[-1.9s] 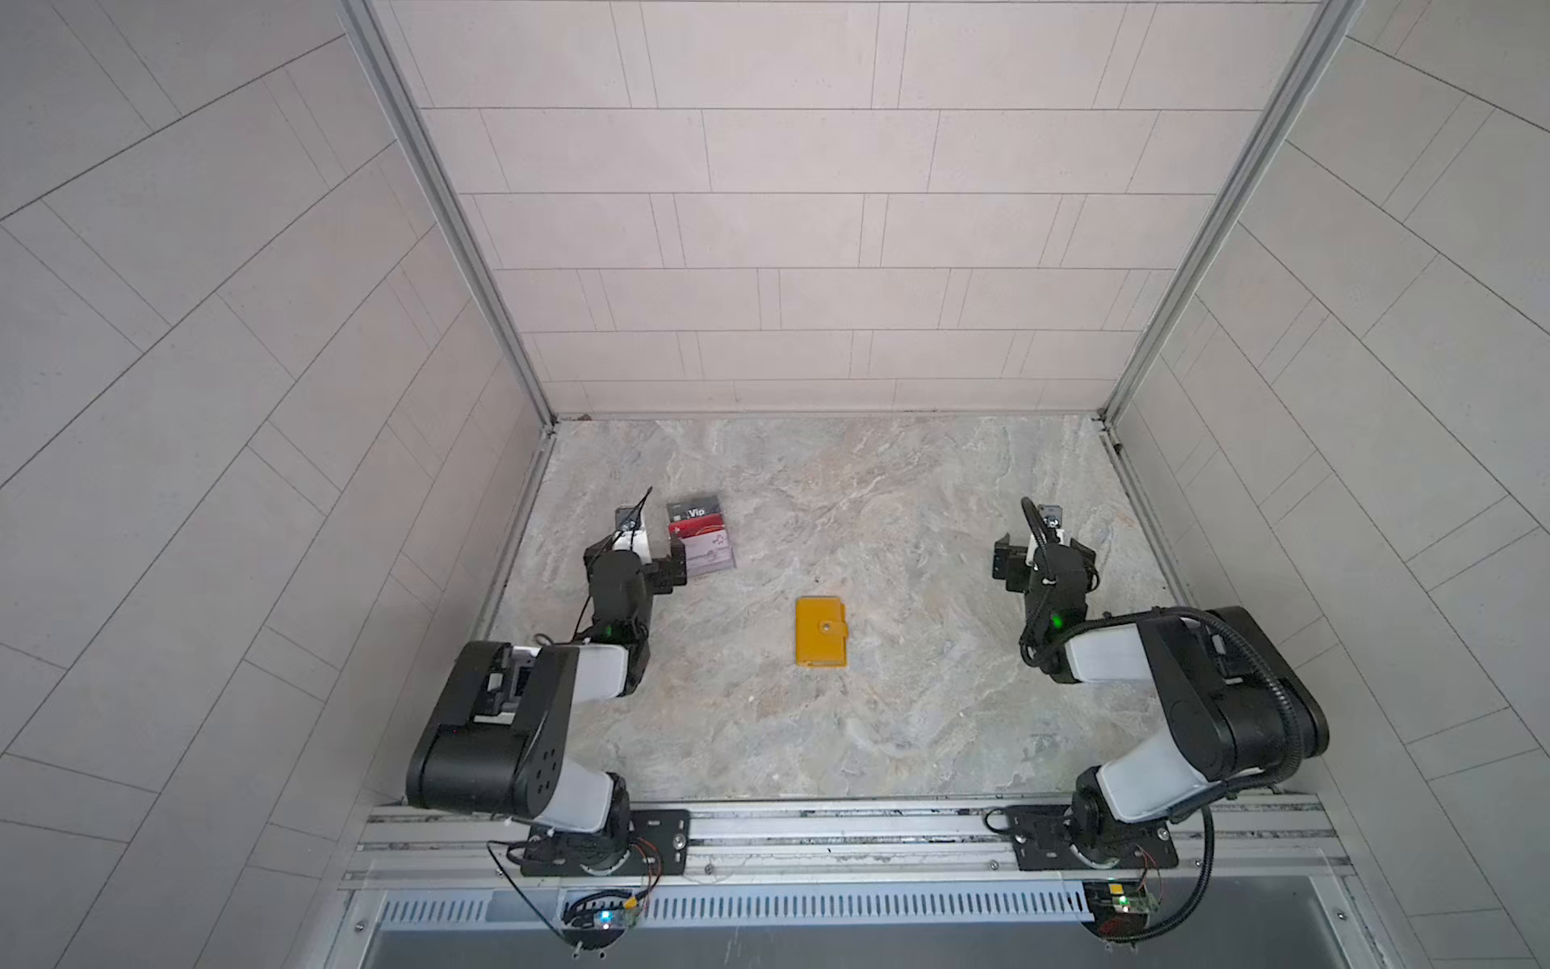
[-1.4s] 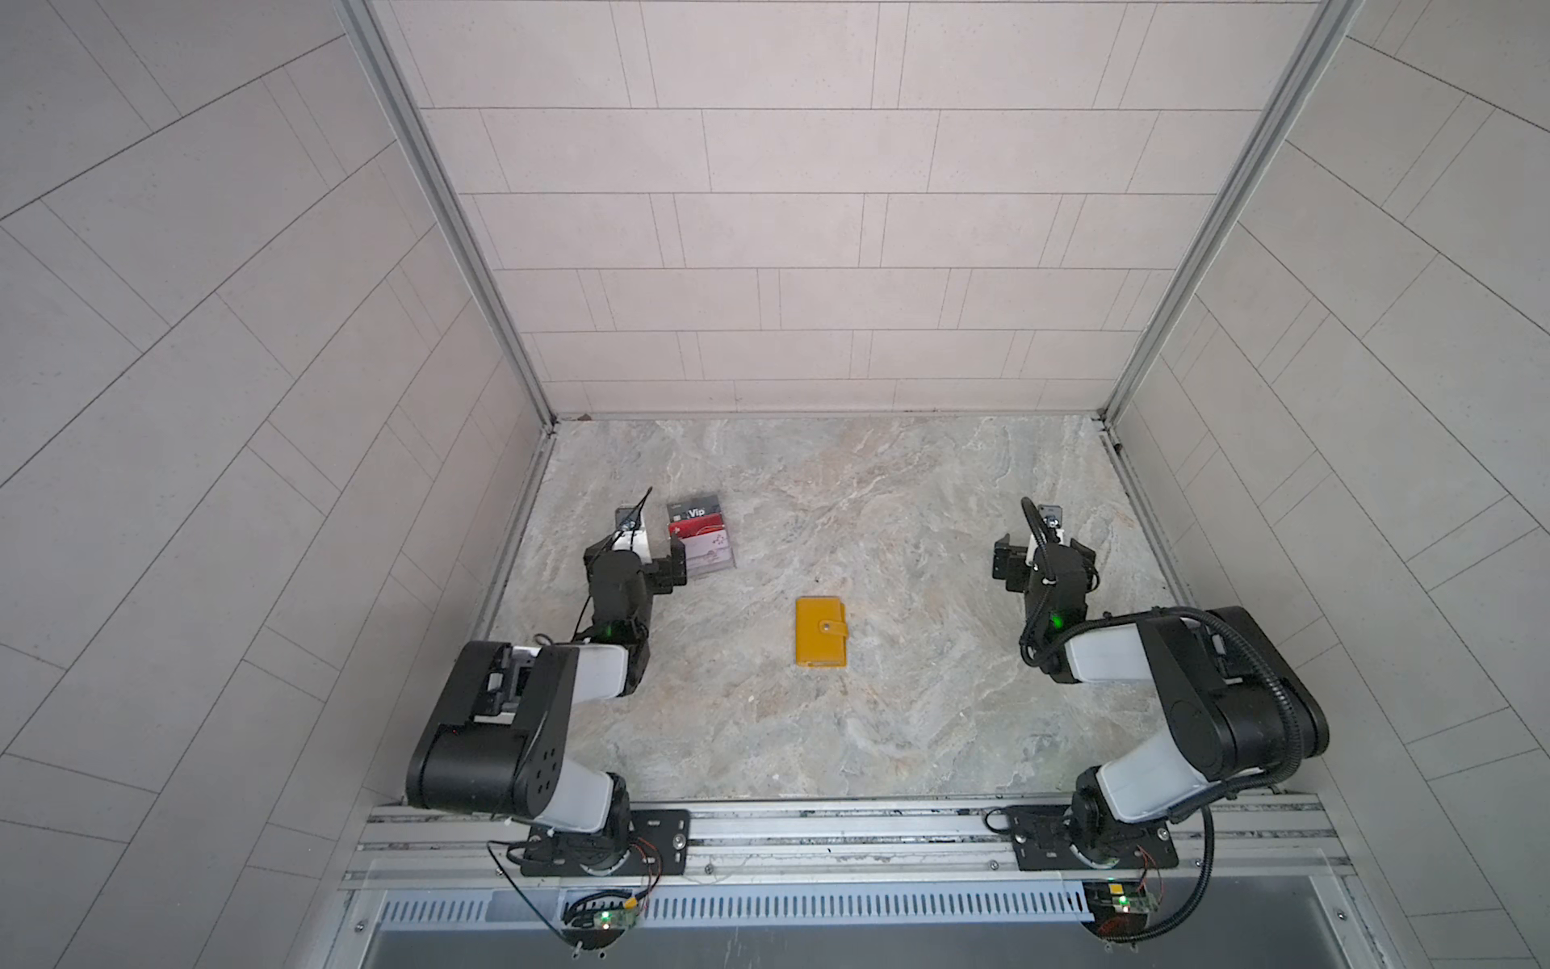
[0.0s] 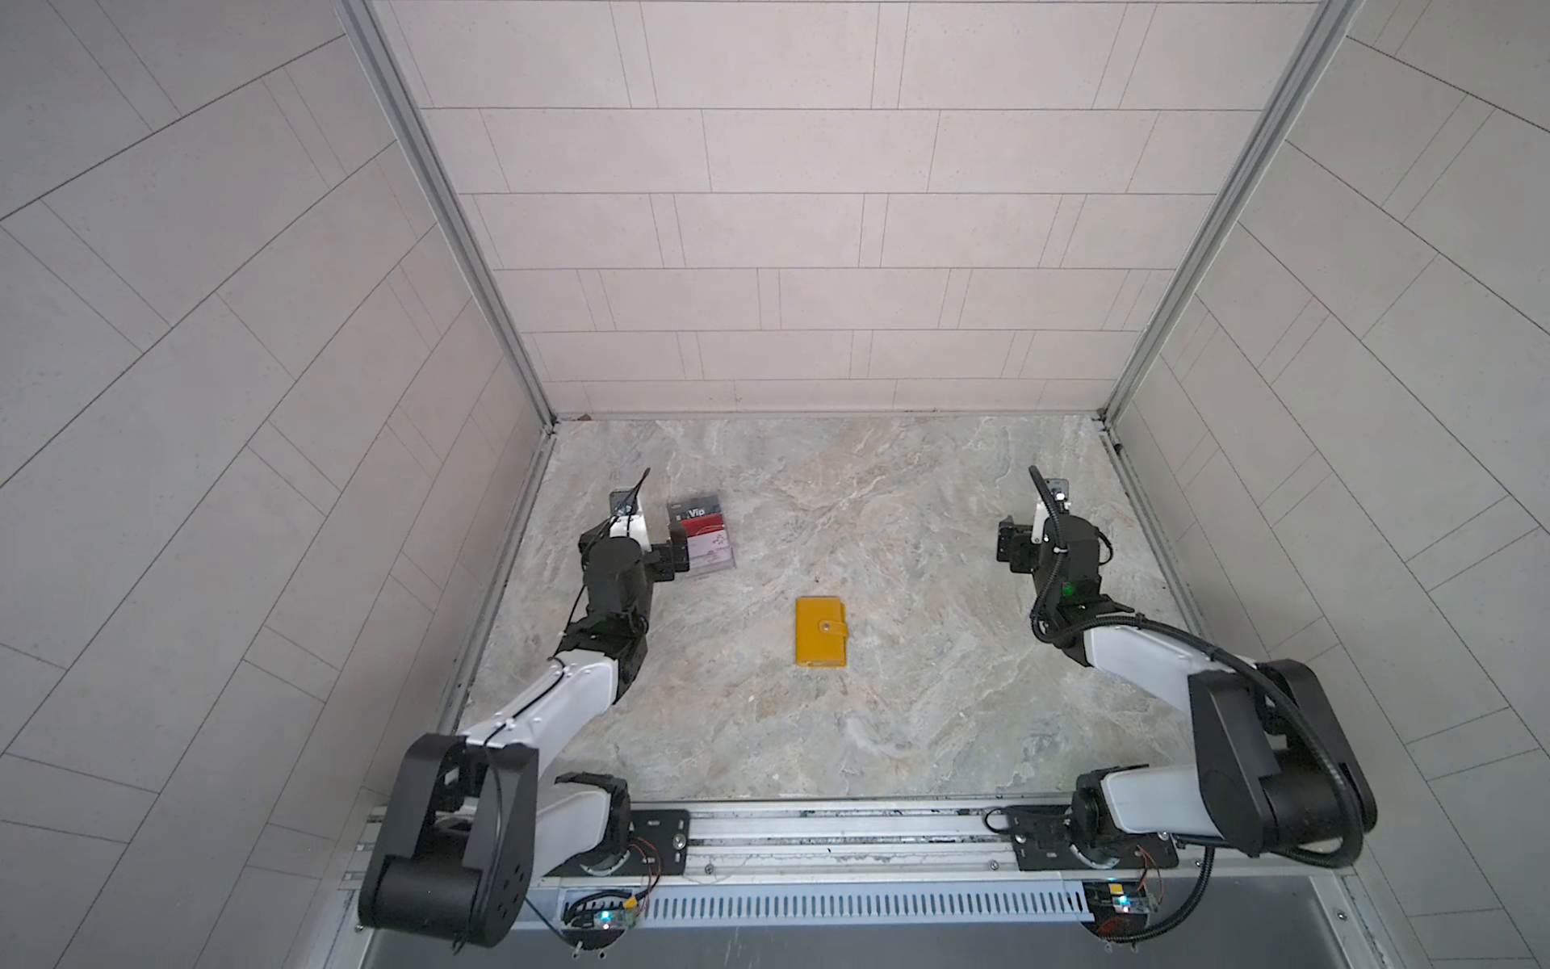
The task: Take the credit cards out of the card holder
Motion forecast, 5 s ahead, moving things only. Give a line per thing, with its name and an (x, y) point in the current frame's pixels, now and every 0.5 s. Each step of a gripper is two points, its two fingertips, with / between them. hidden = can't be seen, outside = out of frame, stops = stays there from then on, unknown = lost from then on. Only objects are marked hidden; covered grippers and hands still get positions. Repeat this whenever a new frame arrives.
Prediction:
left gripper: (685, 550)/(685, 572) (712, 547)/(712, 569) (753, 592)/(751, 604) (784, 623)/(780, 632) (800, 636)/(793, 644) (808, 636)/(800, 645) (814, 633)/(807, 643) (818, 632)/(812, 639) (817, 632)/(814, 637) (813, 629)/(811, 633) (809, 623)/(806, 627)
right gripper: (1000, 538)/(1000, 560) (995, 533)/(995, 555) (926, 580)/(929, 593) (865, 611)/(872, 618) (839, 623)/(846, 630) (832, 631)/(839, 638) (831, 632)/(836, 638) (828, 632)/(833, 637) (826, 631)/(831, 636) (819, 623)/(825, 629) (808, 612)/(814, 618)

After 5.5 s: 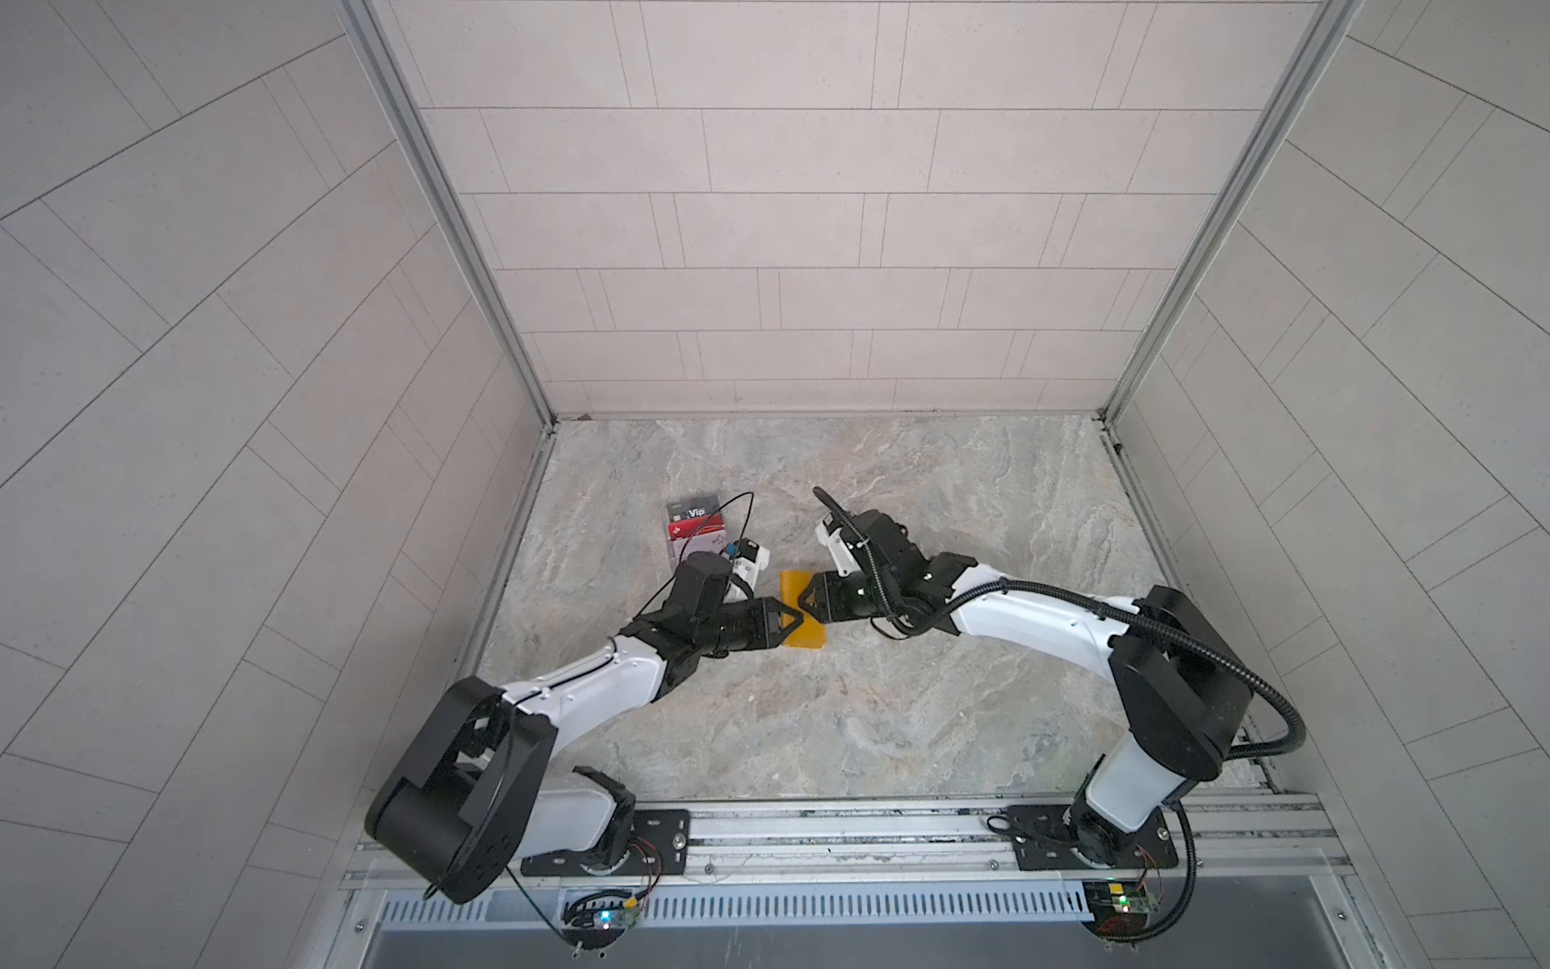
yellow card holder: (802, 610) (797, 610) (794, 610) (794, 610) (795, 601) (796, 591) (800, 575) (803, 565) (806, 555) (817, 560) (822, 560)
left gripper: (804, 618)/(802, 620) (797, 618)/(794, 623) (794, 620)/(792, 623) (794, 618)/(792, 623) (795, 609)/(793, 613) (796, 600)/(794, 603) (800, 584)/(797, 589) (802, 576)/(799, 581) (804, 567)/(802, 572) (814, 570)/(812, 575) (820, 571)/(817, 576)
right gripper: (797, 601)/(804, 608) (794, 606)/(799, 610) (797, 606)/(799, 610) (799, 606)/(802, 608) (818, 600)/(820, 602) (837, 594)/(839, 596) (847, 586)/(849, 592) (844, 575)/(846, 582) (840, 564)/(843, 572) (847, 556)/(845, 566) (854, 555)/(853, 565)

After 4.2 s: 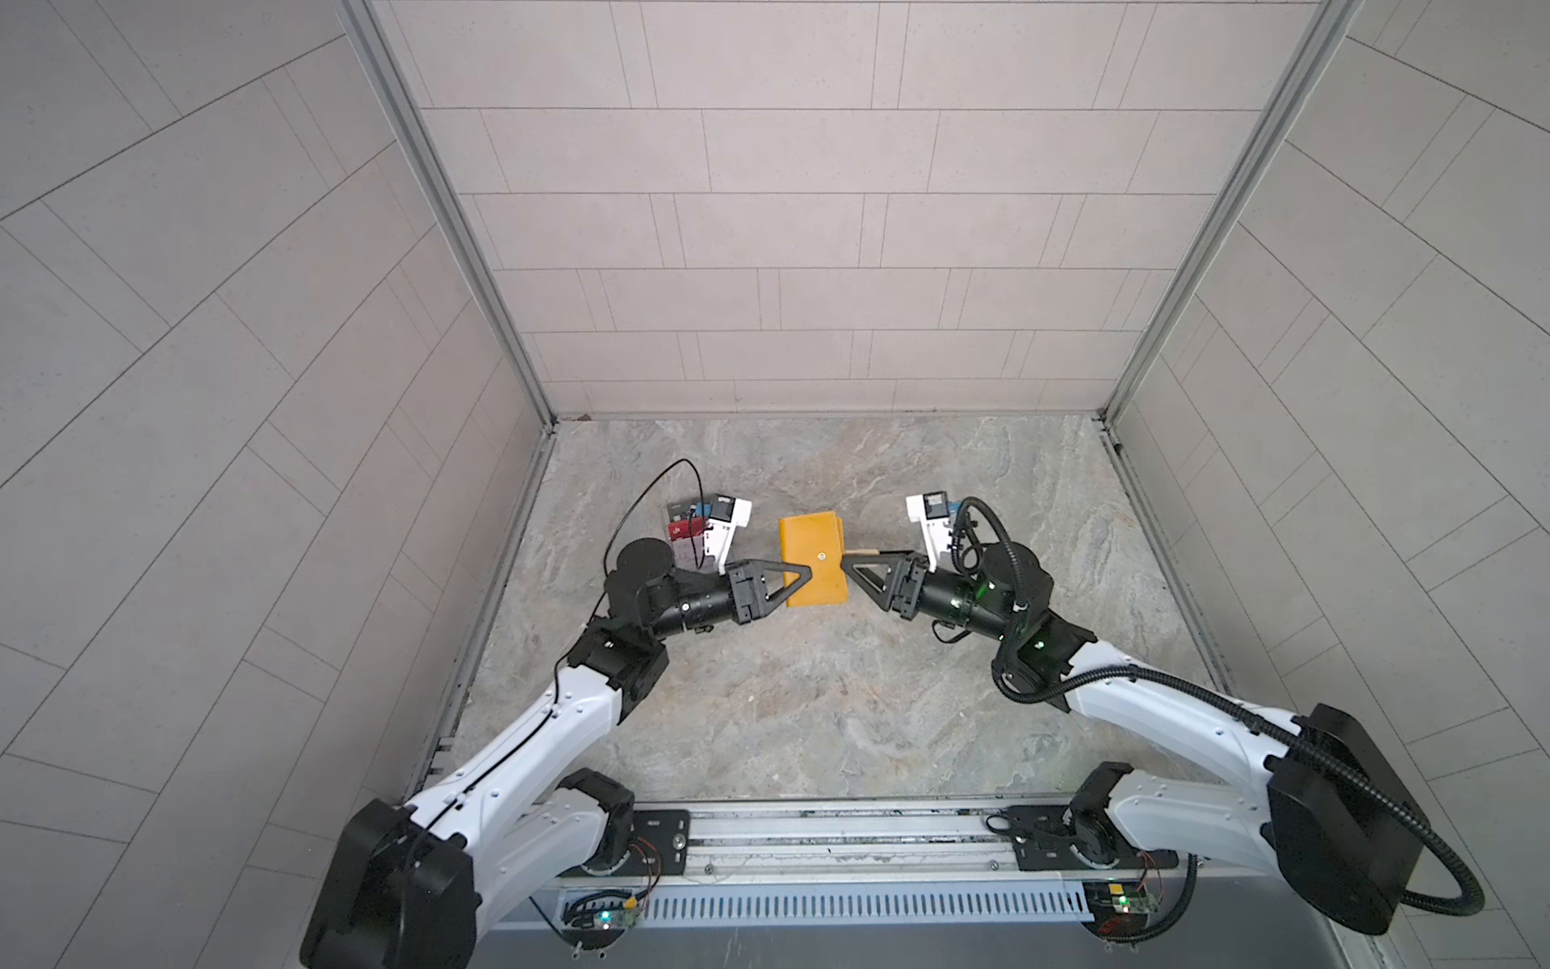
yellow card holder: (814, 560) (819, 560) (823, 560) (824, 561) (831, 577) (833, 591) (836, 605) (837, 621) (835, 640) stops
left gripper: (811, 569)/(809, 574) (817, 571)/(814, 576) (821, 572)/(819, 577) (822, 573)/(820, 578) (835, 594)/(833, 597) (833, 607)/(830, 610) (830, 620)/(828, 623) (827, 634)/(825, 637) (823, 647)/(821, 652) stops
right gripper: (843, 557)/(840, 567) (850, 556)/(849, 565) (855, 555)/(855, 566) (855, 556)/(855, 572) (857, 570)/(857, 582) (859, 582)/(859, 592) (861, 594)/(861, 601) (861, 609)/(861, 614) (857, 628)/(857, 633) stops

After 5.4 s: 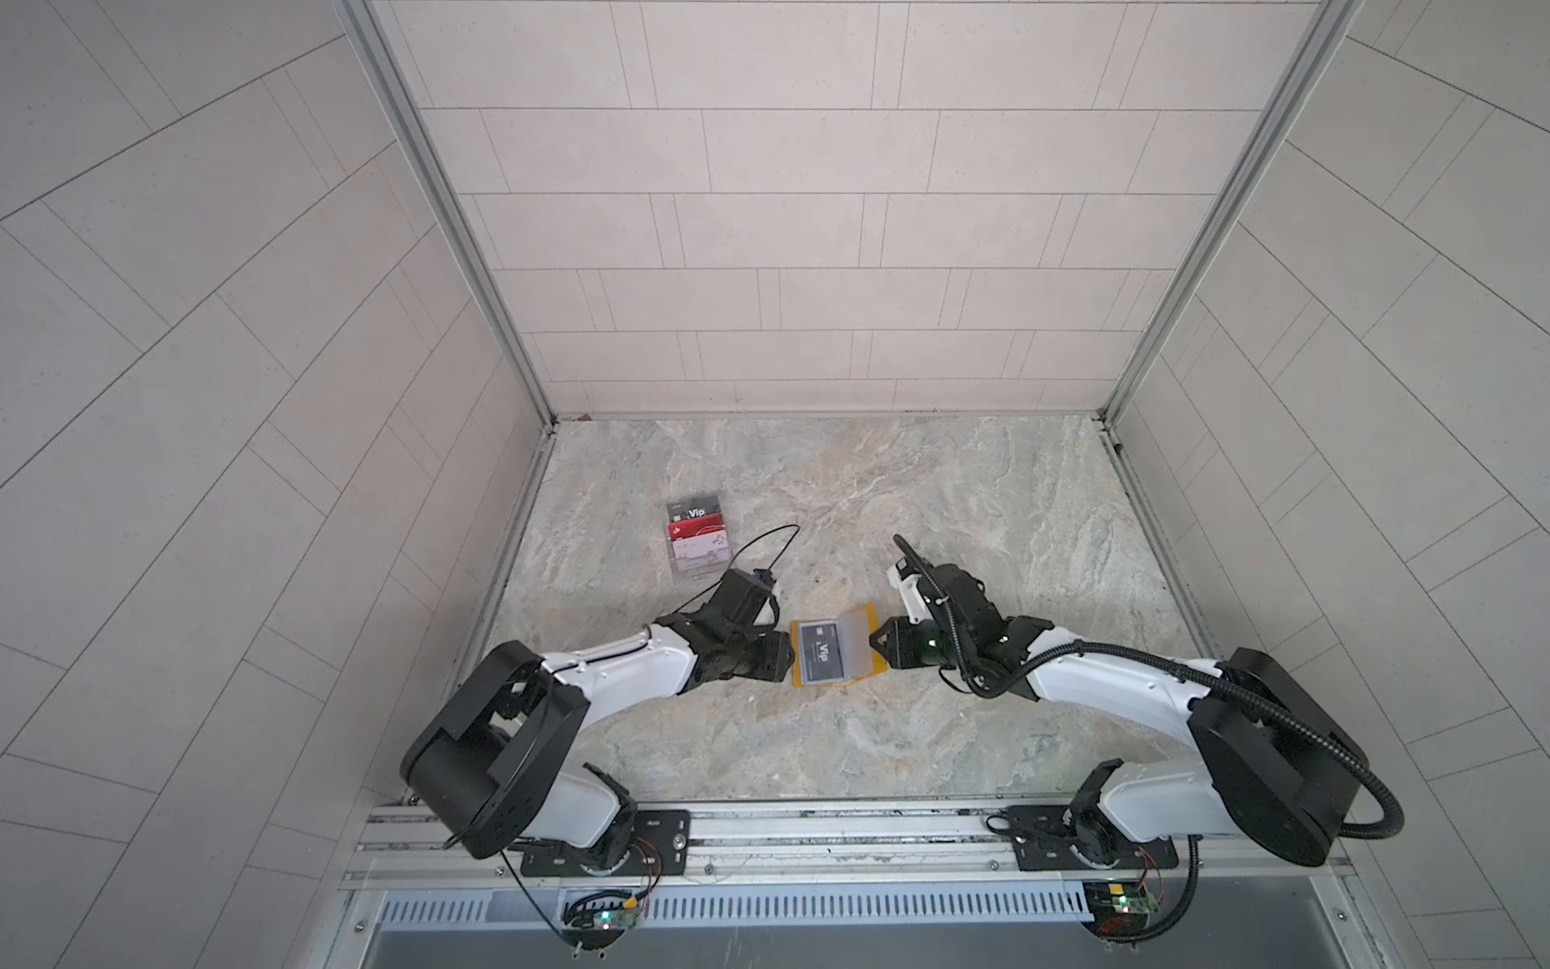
right gripper: (869, 637)/(869, 642) (894, 637)/(896, 644) (862, 631)/(866, 636) (845, 629)/(850, 634) (845, 632)/(850, 637) (856, 641)/(861, 648) (858, 647)/(863, 654) (846, 647)/(851, 653) (835, 647)/(840, 652) stops

